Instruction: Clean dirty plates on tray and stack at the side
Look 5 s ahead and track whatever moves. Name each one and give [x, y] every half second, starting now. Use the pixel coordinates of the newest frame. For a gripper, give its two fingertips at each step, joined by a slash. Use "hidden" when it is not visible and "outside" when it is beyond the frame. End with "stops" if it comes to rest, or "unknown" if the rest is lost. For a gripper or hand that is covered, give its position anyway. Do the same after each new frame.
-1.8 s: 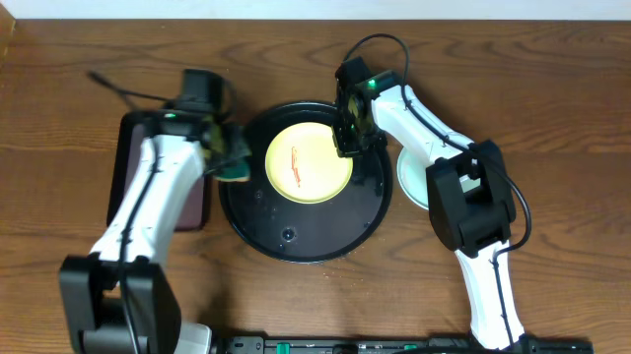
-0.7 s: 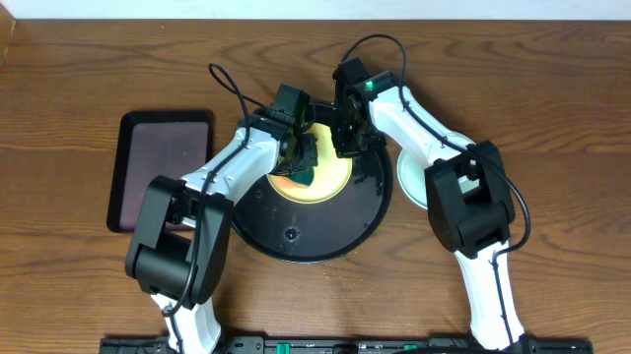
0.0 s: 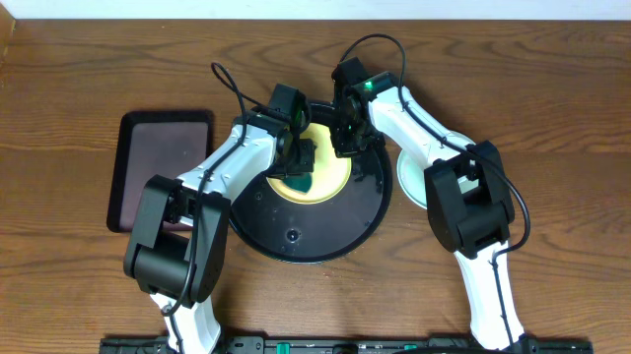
yellow plate: [308, 163] [307, 163] [306, 165] [308, 159] [311, 153] [312, 144] [310, 129] [317, 132] [343, 148] [426, 129] [435, 154]
green and yellow sponge: [298, 175] [297, 163] [290, 174] [249, 169] [208, 165] [176, 163] [181, 172] [181, 172] [177, 174] stops
robot's left gripper: [304, 168]/[306, 168] [291, 156]/[293, 155] [296, 167]/[298, 167] [275, 161]/[277, 161] [215, 144]/[217, 143] [165, 155]/[167, 154] [174, 163]/[176, 162] stops
robot's right gripper: [346, 155]/[346, 155] [345, 155]/[345, 155] [344, 156]/[344, 156] [344, 156]/[344, 156] [340, 163]/[340, 163] [351, 121]/[351, 121] [335, 122]/[335, 122] [337, 121]/[337, 121] [369, 129]/[369, 129] [476, 129]/[476, 129] [487, 172]/[489, 173]

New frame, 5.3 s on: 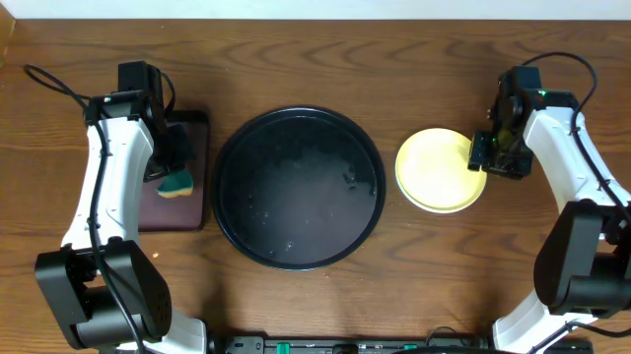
green and yellow sponge: [175, 176] [169, 161] [179, 171] stops
robot's left gripper: [171, 167]/[173, 166] [166, 148]/[168, 148] [161, 163]/[189, 157] [123, 127]/[165, 117] [114, 123]/[158, 112] stops
robot's right gripper: [472, 167]/[496, 172] [435, 114]/[469, 116] [404, 118]/[442, 115] [405, 104]/[454, 101] [456, 66]/[522, 57] [488, 84]/[566, 70] [487, 136]/[558, 124] [456, 197]/[513, 186] [448, 206]/[501, 196] stops

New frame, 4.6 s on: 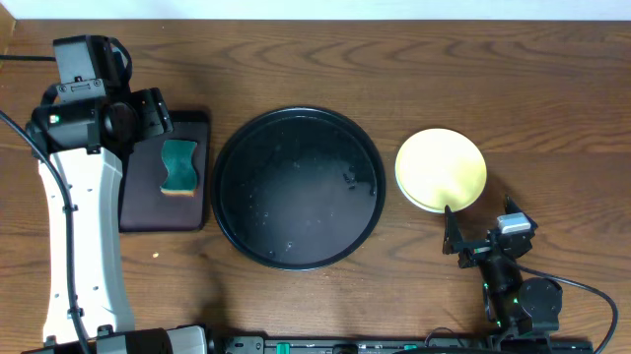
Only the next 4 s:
robot's left gripper: [114, 123]/[159, 112] [116, 118]/[161, 107] [140, 149]/[186, 142] [159, 201]/[201, 194] [164, 205]/[205, 199] stops

